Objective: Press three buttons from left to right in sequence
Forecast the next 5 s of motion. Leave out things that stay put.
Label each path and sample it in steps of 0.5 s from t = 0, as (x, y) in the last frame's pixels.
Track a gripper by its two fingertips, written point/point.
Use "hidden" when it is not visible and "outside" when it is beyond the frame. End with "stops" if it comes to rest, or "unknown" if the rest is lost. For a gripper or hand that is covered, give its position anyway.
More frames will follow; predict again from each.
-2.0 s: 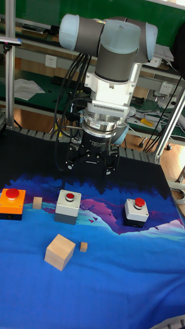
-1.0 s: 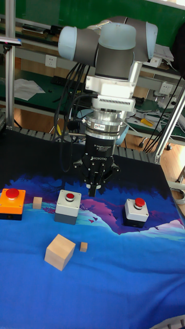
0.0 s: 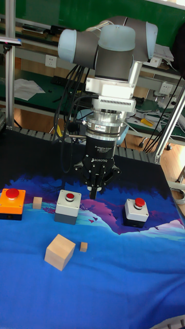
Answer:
black two-finger gripper: (91, 198)/(94, 199) (91, 199)/(94, 199) (90, 199)/(93, 200) (90, 200)/(93, 200) (90, 201)/(93, 201) (90, 201)/(93, 202) (90, 202)/(93, 202) (89, 202)/(92, 202) (84, 198)/(87, 199) (84, 196)/(87, 197) (84, 195)/(87, 195)

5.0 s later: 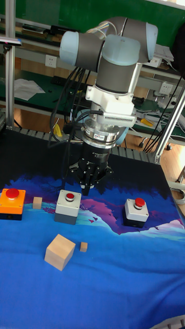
black two-finger gripper: (84, 195)/(87, 195) (76, 196)/(79, 197) (65, 197)/(68, 198) (46, 198)/(49, 198) (33, 197)/(36, 197) (24, 195)/(27, 195) (14, 193)/(17, 193) (10, 192)/(13, 192) (8, 191)/(11, 191) (8, 193)/(11, 193) (8, 194)/(11, 194)

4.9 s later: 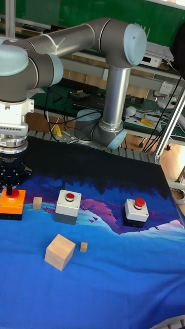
black two-finger gripper: (8, 195)/(11, 195) (9, 194)/(12, 194) (9, 193)/(12, 193) (10, 193)/(13, 193) (11, 193)/(13, 193) (11, 194)/(13, 194) (10, 195)/(13, 195) (9, 195)/(12, 195) (10, 193)/(13, 193) (12, 189)/(15, 189) (21, 192)/(24, 192)

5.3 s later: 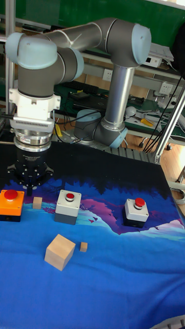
black two-finger gripper: (28, 195)/(31, 195) (27, 192)/(29, 192) (39, 192)/(42, 192) (54, 193)/(57, 194) (70, 195)/(73, 195) (69, 195)/(72, 195) stops

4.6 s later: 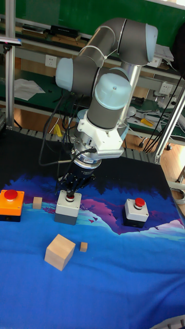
grey box with small red button: (68, 207) (69, 209) (70, 210) stops
black two-finger gripper: (69, 196)/(71, 197) (69, 196)/(72, 196) (70, 196)/(72, 196) (71, 195)/(74, 196) (77, 194)/(79, 194) (82, 194)/(85, 195) (88, 197)/(91, 197) (100, 199)/(102, 199) (135, 198)/(138, 198) (145, 197)/(148, 198) (145, 197)/(148, 197)

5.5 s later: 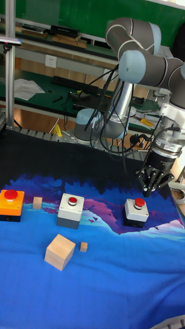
black two-finger gripper: (145, 196)/(147, 197) (143, 198)/(146, 199) (141, 201)/(144, 201) (140, 202)/(143, 202) stops

